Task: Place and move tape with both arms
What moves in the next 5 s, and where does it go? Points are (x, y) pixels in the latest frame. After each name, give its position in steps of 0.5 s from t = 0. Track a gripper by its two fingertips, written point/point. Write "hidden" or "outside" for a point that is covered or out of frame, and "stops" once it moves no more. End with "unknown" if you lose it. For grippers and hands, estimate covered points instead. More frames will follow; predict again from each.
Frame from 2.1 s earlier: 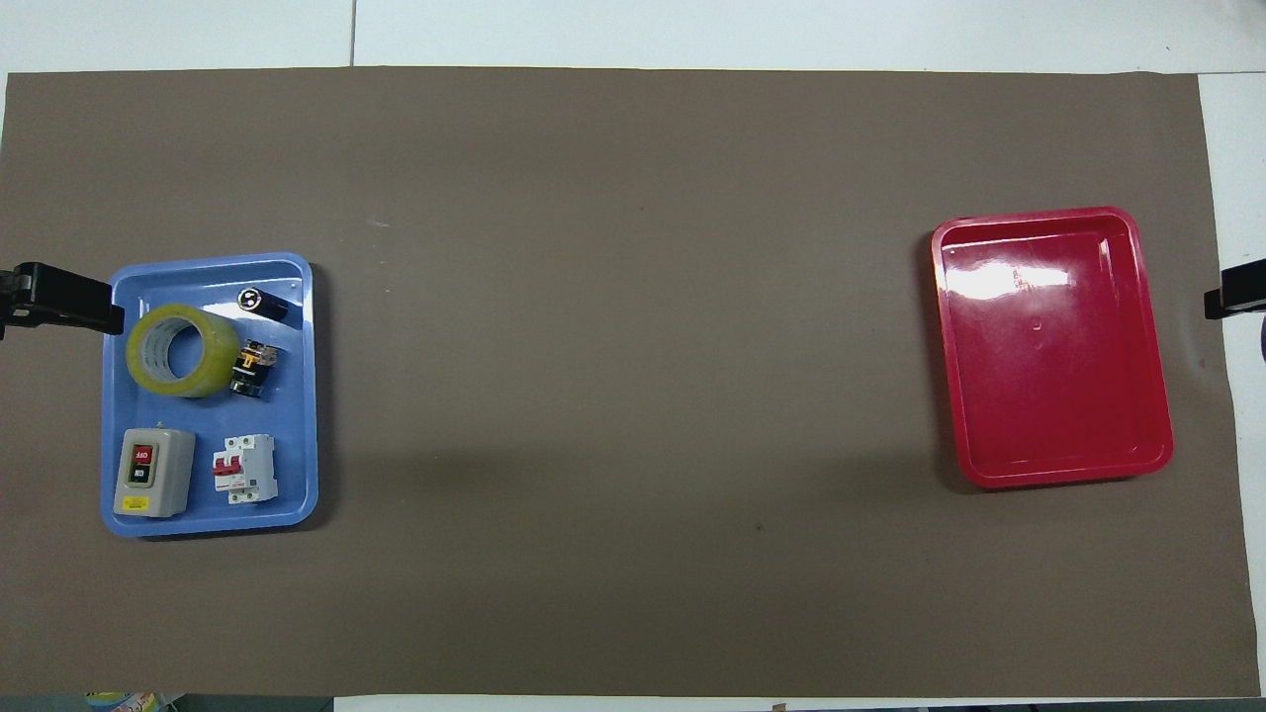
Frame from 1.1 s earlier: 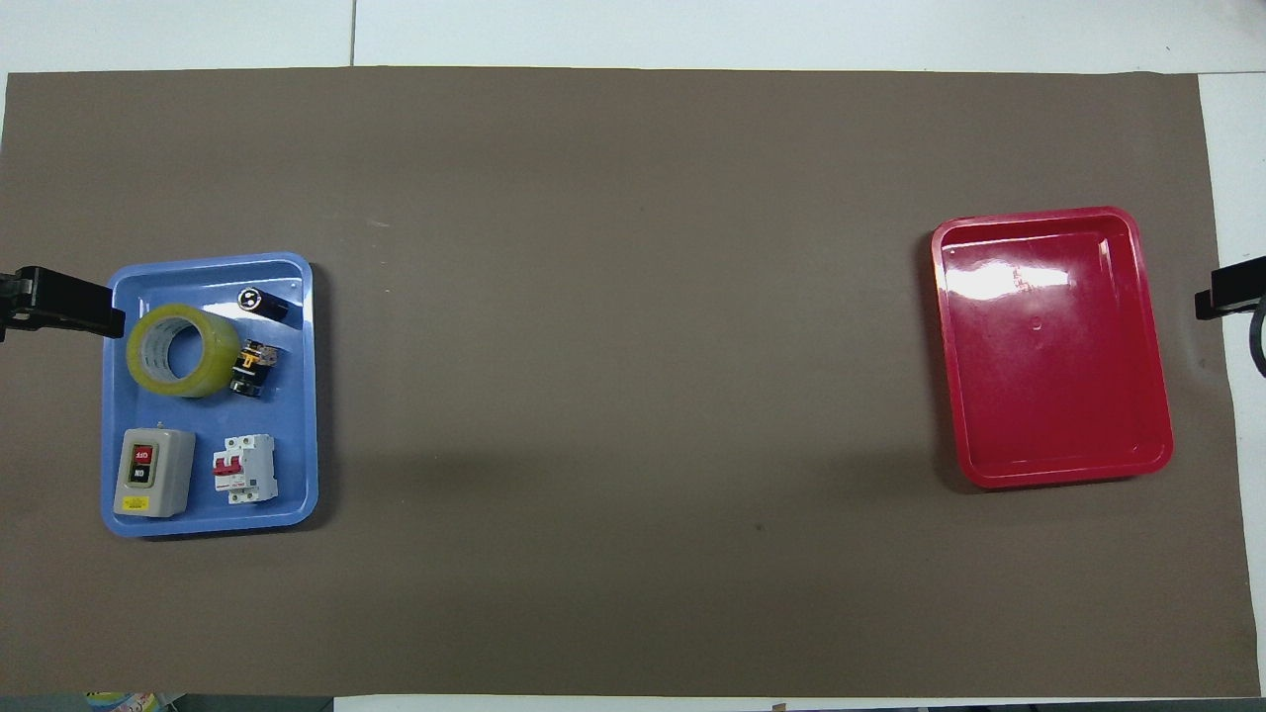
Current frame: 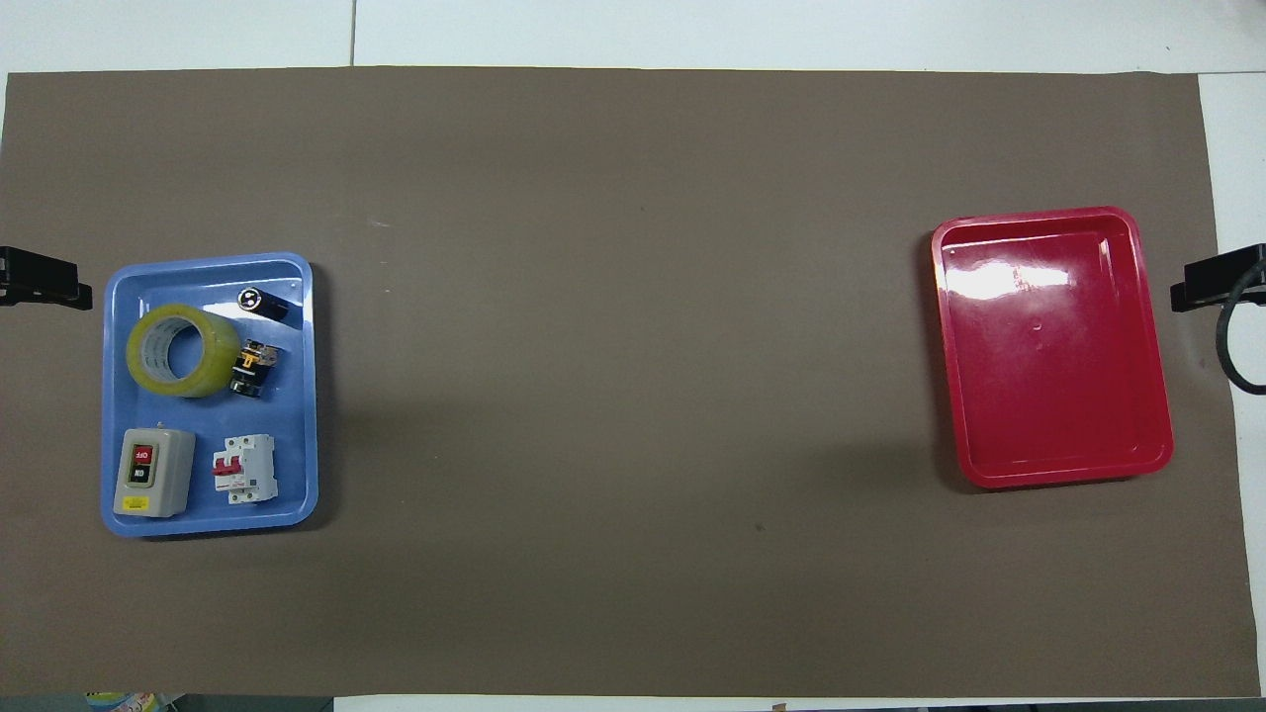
yellow tape roll: (182, 350) (182, 350) (182, 350) (182, 350) (134, 345) (173, 331) (380, 340) (559, 356) (659, 366) (655, 370) (649, 372)
robot's left gripper: (76, 296)/outside (122, 303)/(42, 322) (162, 334)/(92, 354) (175, 353)/(129, 366) (120, 357)/(103, 361) (80, 337)/(60, 340) (369, 342)/(350, 345) (551, 363)/(534, 366) (625, 361)/(609, 364) (623, 367)/(607, 369) (613, 366)/(559, 374)

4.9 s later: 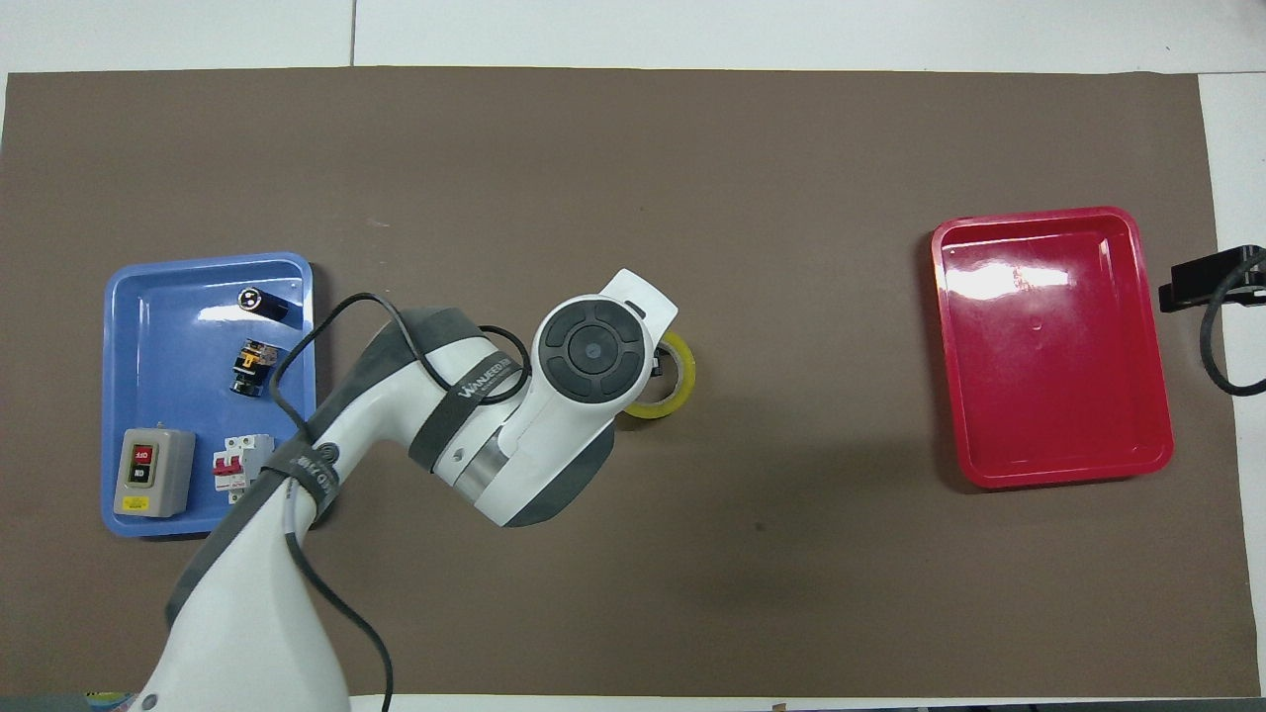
yellow tape roll: (649, 372) (649, 372) (649, 372) (649, 372) (656, 367) (756, 332) (995, 287) (1062, 313) (1047, 337) stops
robot's left gripper: (618, 367)/(572, 374) (481, 340)/(398, 352) (270, 283)/(177, 297) (72, 291)/outside (103, 319)/outside (124, 315)/(14, 321) stops
robot's right gripper: outside/(1168, 296) (1079, 276)/(970, 273) (750, 330)/(667, 332) (725, 368)/(654, 375) (704, 367)/(675, 370) (769, 315)/(752, 316) (1057, 265)/(1039, 271) (1110, 307)/(1094, 310) (1099, 325)/(1083, 328) (1128, 319)/(1079, 329) (1223, 288)/(1127, 295)

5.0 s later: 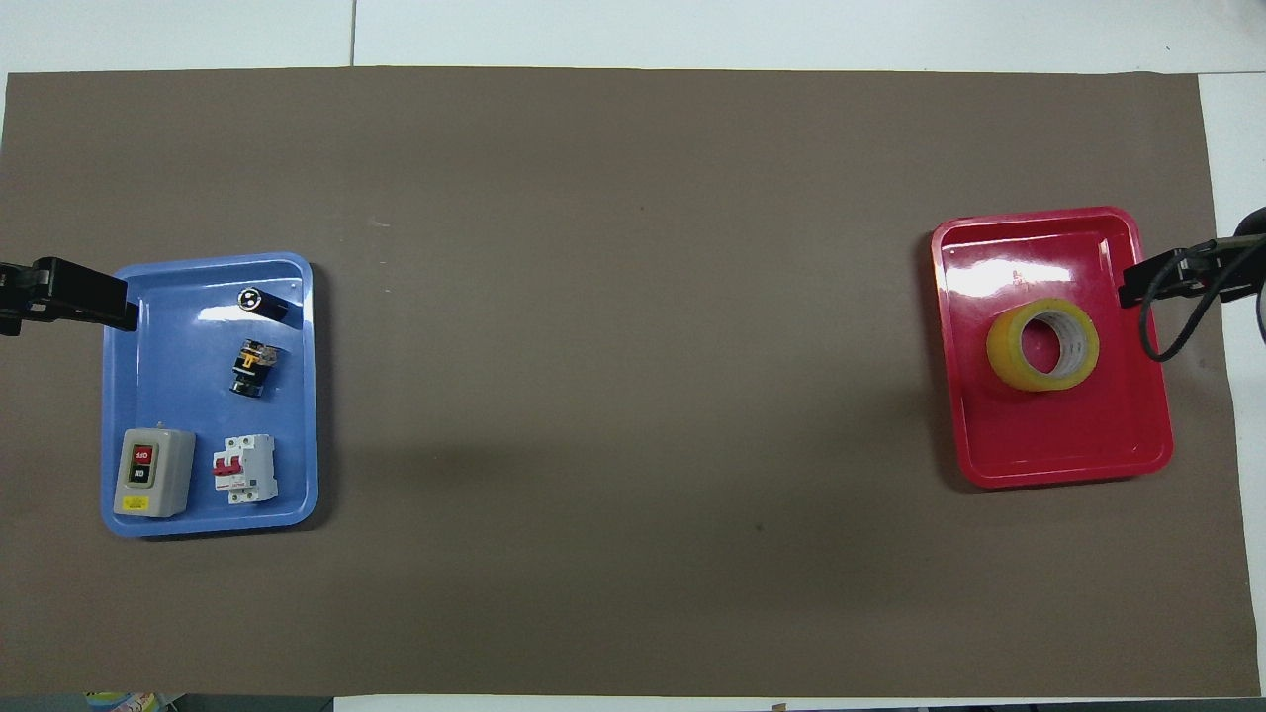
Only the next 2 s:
robot's right gripper: (1226, 287)/(1128, 294) outside/(1173, 325) outside/(1190, 352) outside/(1180, 342) outside/(1182, 322)

